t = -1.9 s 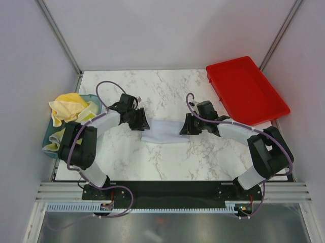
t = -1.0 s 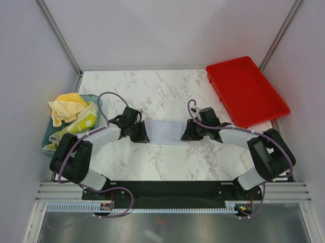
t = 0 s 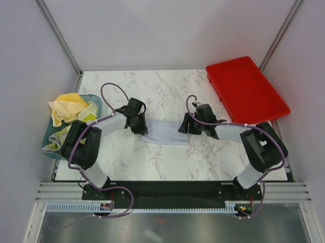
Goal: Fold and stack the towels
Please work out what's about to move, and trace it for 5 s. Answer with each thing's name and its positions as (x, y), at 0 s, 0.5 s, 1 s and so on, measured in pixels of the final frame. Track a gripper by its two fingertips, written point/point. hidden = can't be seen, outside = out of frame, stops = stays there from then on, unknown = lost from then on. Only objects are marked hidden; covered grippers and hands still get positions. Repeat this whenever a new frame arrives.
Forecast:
pale blue towel: (166, 133) (166, 133) (173, 129) (180, 120) (180, 121) (179, 121) (178, 121) (175, 122) (174, 122) (190, 111) (209, 103)
robot's left gripper: (144, 133)/(147, 132) (144, 134)/(148, 133) (141, 115)/(148, 113) (140, 120)/(147, 118) (159, 120)/(161, 120) (158, 116)/(160, 115) (158, 115)/(159, 115) (157, 115)/(158, 115) (155, 115)/(157, 115) (148, 109)/(158, 105) (147, 117)/(157, 115)
robot's right gripper: (179, 131)/(186, 132) (182, 134)/(182, 134) (190, 124)/(190, 124) (196, 112)/(196, 112) (194, 116)/(200, 116) (191, 117)/(199, 118) (190, 118)/(195, 118) (191, 121)/(191, 121) (190, 121)/(190, 121) (206, 105)/(206, 105) (224, 95)/(224, 95)

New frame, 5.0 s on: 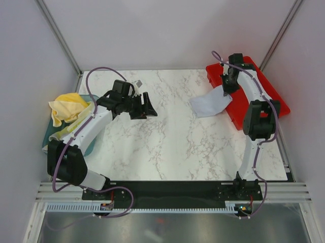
pale blue towel: (210, 103) (222, 96) (235, 91) (240, 91) (242, 92) stops
lime green crocodile towel: (81, 121) (81, 121) (81, 121) (81, 121) (81, 121) (81, 121) (81, 121) (81, 121) (84, 117) (109, 105) (145, 90)
robot's left gripper: (147, 117)/(157, 115) (147, 118)/(157, 116) (149, 115)/(159, 113) (150, 114)/(159, 112) (150, 114)/(159, 112) (147, 110)/(157, 108) (88, 99)/(99, 92) (79, 122)/(87, 116) (84, 110)/(84, 110) (98, 64)/(98, 64) (147, 75)/(147, 75)
robot's right gripper: (226, 95)/(226, 95) (245, 85)/(245, 85) (251, 88)/(251, 88) (252, 86)/(252, 86) (250, 81)/(260, 81) (235, 86)/(238, 87) (199, 79)/(215, 80) (191, 91)/(204, 92) (190, 92)/(204, 92) (191, 93)/(204, 93) (193, 95)/(206, 95)

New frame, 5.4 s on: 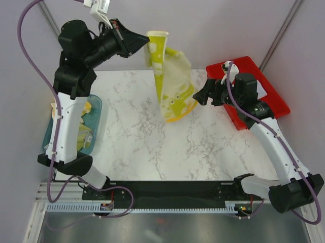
lime green crocodile towel: (172, 79) (181, 102) (185, 129) (185, 129) (184, 129) (181, 128) (179, 127) (179, 125) (178, 124) (181, 123) (186, 121)
robot's left gripper: (149, 38)/(149, 38) (155, 125)/(155, 125) (153, 130)/(160, 127) (142, 131)/(148, 128) (134, 139)/(137, 137) (129, 134)/(135, 130) (132, 132)/(137, 128) (137, 130)/(141, 127) (139, 130)/(139, 130) (140, 136)/(148, 132) (149, 124)/(156, 125)
robot's right gripper: (194, 96)/(208, 95) (193, 107)/(206, 105) (171, 141)/(178, 137) (181, 132)/(187, 131) (182, 120)/(187, 120) (163, 115)/(168, 111) (163, 129)/(167, 122) (164, 136)/(167, 130) (163, 138)/(164, 135) (172, 134)/(172, 134) (191, 120)/(191, 120)

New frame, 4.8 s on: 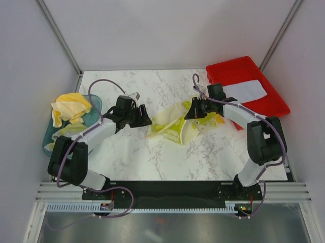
lime green crocodile towel: (184, 121) (189, 119) (192, 119) (192, 119) (192, 119) (193, 119) (174, 125) (185, 115) (171, 107) (171, 111) (173, 117)
robot's left gripper: (144, 124)/(152, 123) (155, 126)/(162, 129) (156, 133)/(163, 139) (159, 132)/(165, 139) (164, 135)/(164, 135) (162, 117)/(162, 117) (138, 108)/(138, 108) (144, 77)/(144, 77) (149, 76)/(149, 76) (151, 76)/(151, 76) (154, 94)/(154, 94)
robot's right gripper: (185, 118)/(185, 118) (192, 119)/(192, 119) (193, 116)/(193, 116) (193, 115)/(193, 115) (193, 115)/(193, 115) (192, 112)/(192, 112) (210, 99)/(210, 99) (195, 63)/(195, 63) (188, 69)/(188, 69) (188, 71)/(188, 71) (195, 89)/(195, 89)

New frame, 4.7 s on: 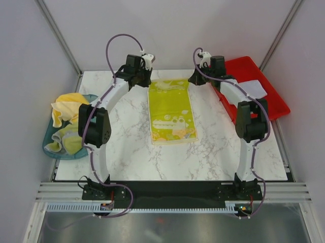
lime green crocodile towel: (172, 112) (173, 120) (173, 119) (172, 114) (173, 116) (173, 121) (174, 123) stops
robot's left gripper: (151, 83)/(151, 83) (156, 103)/(156, 103) (151, 110)/(151, 110) (146, 83)/(146, 83) (148, 95)/(148, 95) (150, 108)/(150, 108) (153, 126)/(153, 126) (152, 132)/(152, 132) (152, 137)/(154, 138) (150, 134)/(156, 136) (147, 142)/(153, 141)
robot's right gripper: (190, 80)/(190, 80) (198, 97)/(198, 97) (195, 109)/(195, 109) (190, 85)/(190, 85) (191, 91)/(191, 91) (193, 104)/(193, 104) (195, 118)/(195, 118) (195, 127)/(195, 127) (195, 130)/(197, 130) (195, 131)/(200, 131) (196, 139)/(199, 139)

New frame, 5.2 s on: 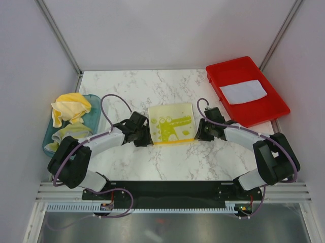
lime green crocodile towel: (173, 124) (173, 124) (173, 124) (173, 124) (173, 124) (173, 123) (173, 123) (174, 128) (174, 128) (174, 129) (173, 131)
robot's left gripper: (147, 145)/(153, 143) (150, 143)/(155, 142) (153, 143)/(153, 143) (154, 141)/(154, 141) (154, 141)/(154, 141) (155, 140)/(155, 140) (154, 138)/(154, 138) (154, 149)/(154, 149) (155, 147)/(155, 147) (155, 152)/(155, 152) (156, 155)/(156, 155)
robot's right gripper: (195, 138)/(198, 139) (196, 137)/(198, 138) (197, 137)/(197, 137) (197, 137)/(197, 137) (198, 137)/(198, 137) (198, 135)/(198, 135) (198, 134)/(198, 134) (200, 140)/(200, 140) (200, 139)/(200, 139) (202, 143)/(202, 143) (201, 142)/(201, 142)

